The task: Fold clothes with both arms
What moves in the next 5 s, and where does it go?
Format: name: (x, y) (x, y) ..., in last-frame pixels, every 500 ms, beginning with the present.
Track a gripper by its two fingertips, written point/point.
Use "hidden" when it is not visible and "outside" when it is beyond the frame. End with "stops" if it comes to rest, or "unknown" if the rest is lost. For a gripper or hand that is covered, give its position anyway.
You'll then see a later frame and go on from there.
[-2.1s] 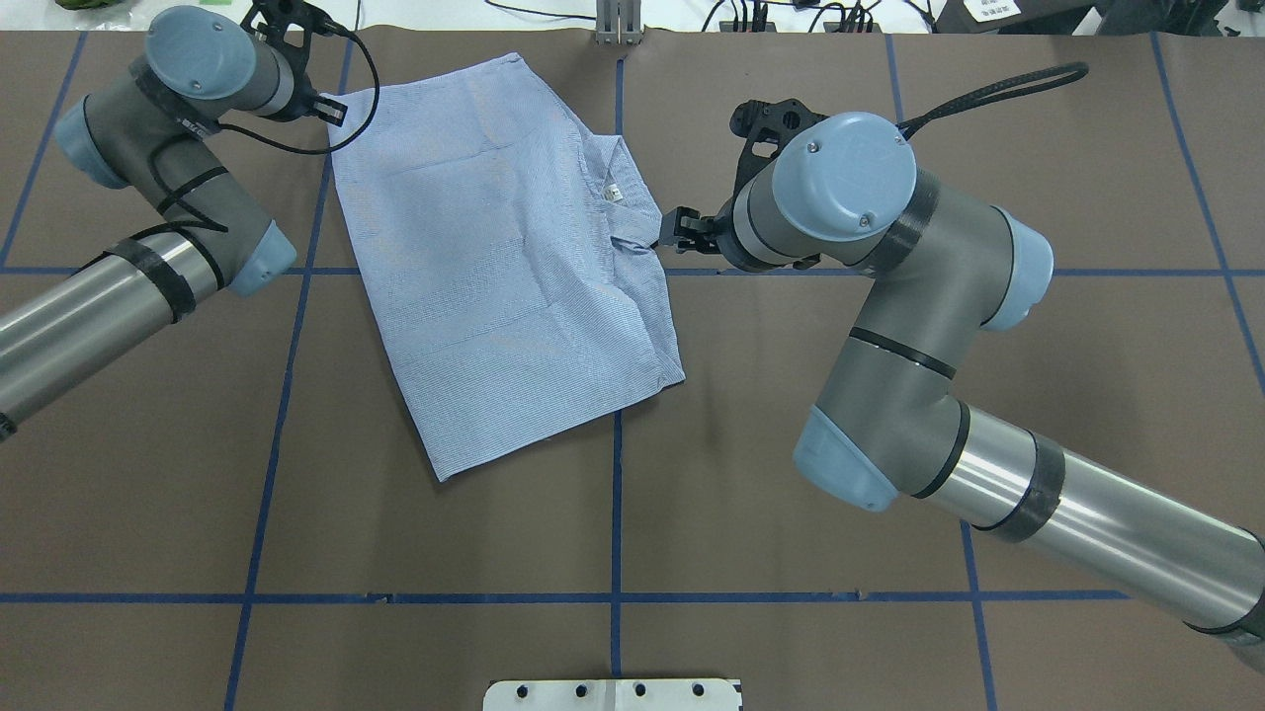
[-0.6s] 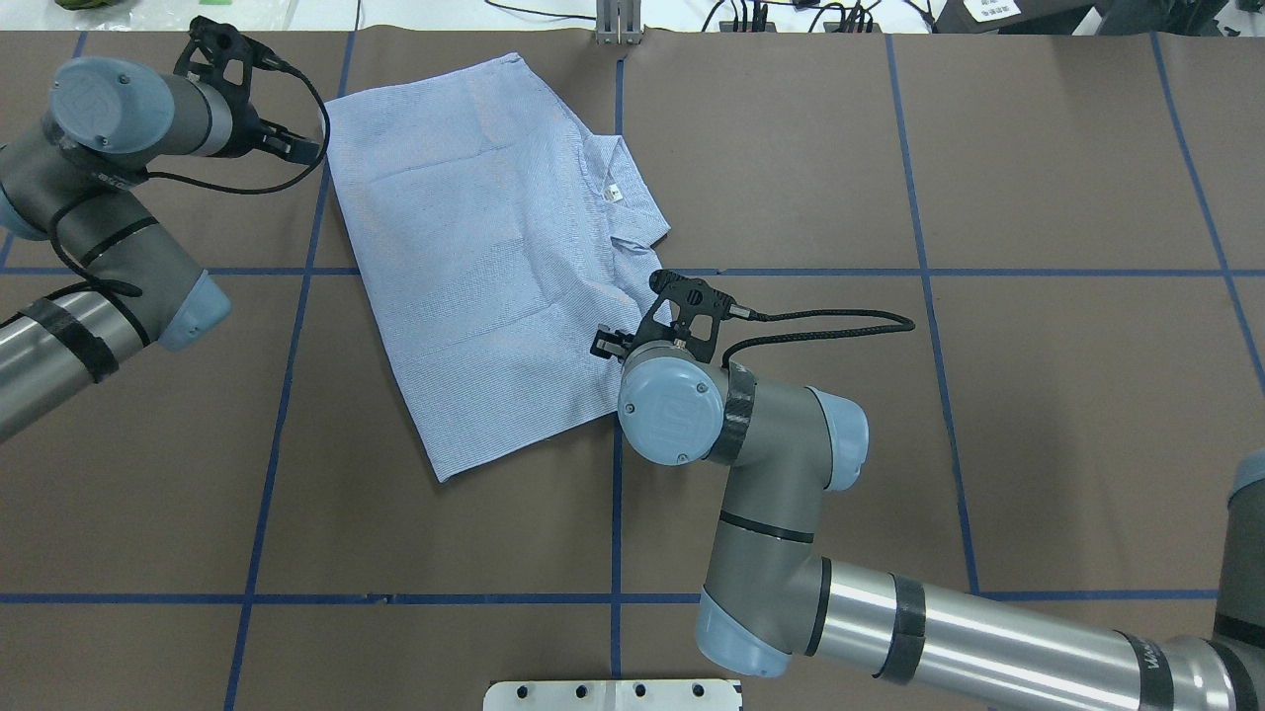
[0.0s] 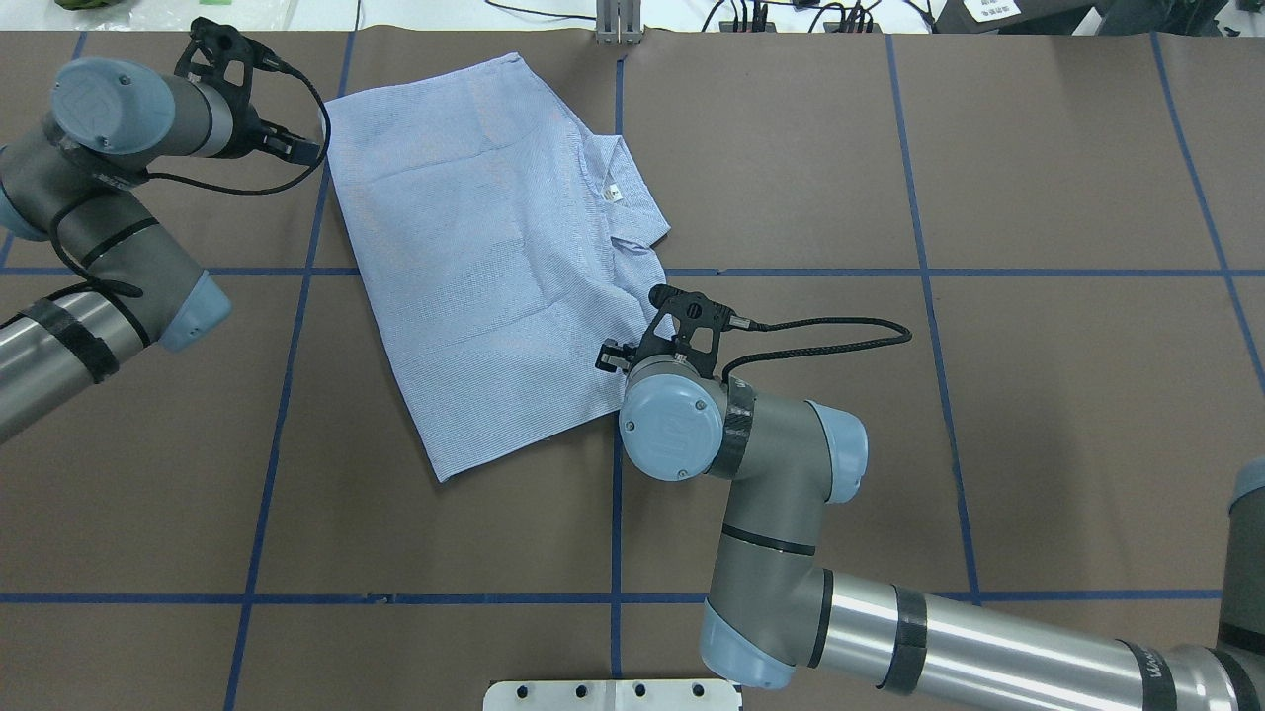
robot's left gripper: (246, 119)/(310, 149) (246, 119)/(310, 149) (254, 121)/(318, 151) (298, 192)/(361, 203) (381, 359)/(442, 343) (420, 432)/(474, 409) (423, 457)/(476, 438) (429, 476)/(474, 462) (436, 481)/(471, 470) (437, 481)/(462, 473) (450, 476)/(451, 476)
robot's right gripper: (628, 352)/(685, 372) (648, 359)/(660, 363) (649, 359)/(651, 360) stops

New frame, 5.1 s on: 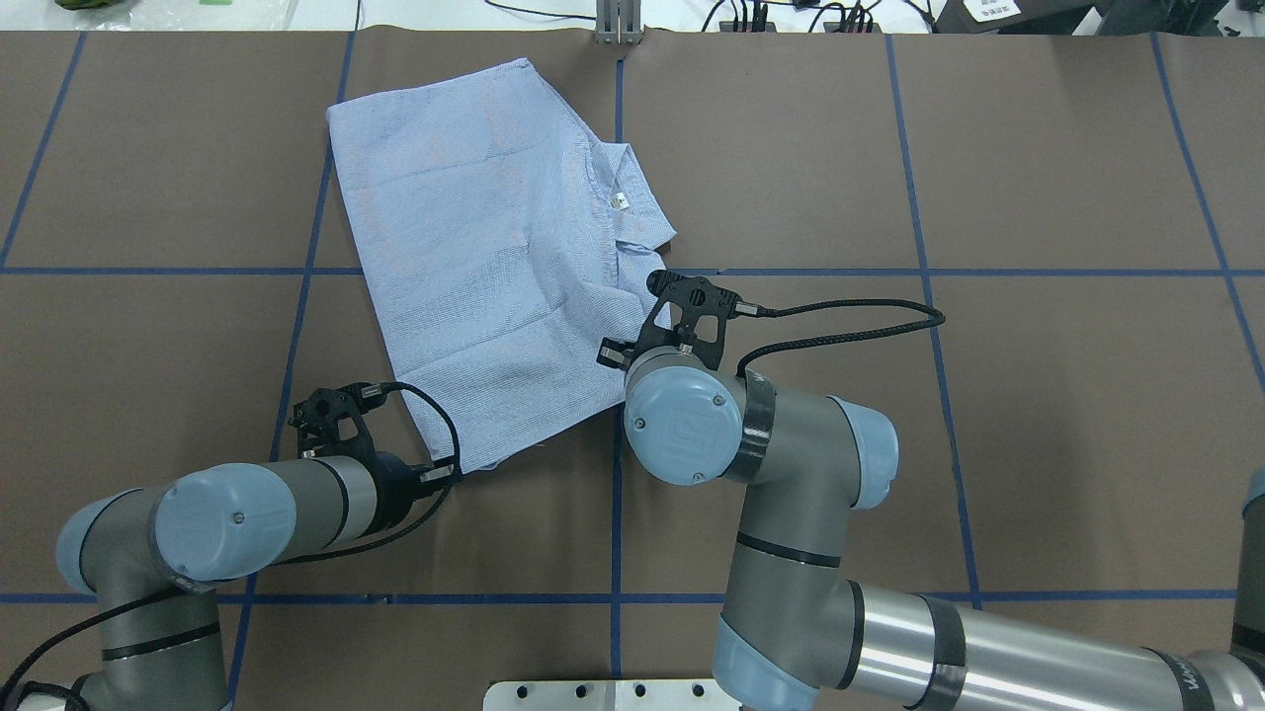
light blue shirt: (506, 267) (554, 299) (575, 327) (593, 355) (610, 383) (620, 373) (627, 359) stops
robot's left gripper: (452, 476)/(453, 476) (478, 473)/(479, 472) (474, 503)/(475, 503) (464, 521)/(465, 521) (493, 410)/(494, 410) (488, 295)/(489, 295) (504, 268)/(505, 268) (508, 260)/(516, 259) (426, 240)/(489, 247) (226, 208)/(310, 239) outside/(37, 211)
robot's right gripper: (653, 355)/(655, 355) (702, 390)/(704, 391) (743, 508)/(746, 509) (772, 512)/(775, 513) (741, 394)/(744, 395) (710, 305)/(712, 306) (695, 267)/(697, 268) (688, 261)/(708, 265) (707, 244)/(775, 254) (895, 214)/(977, 206) (1240, 235)/outside

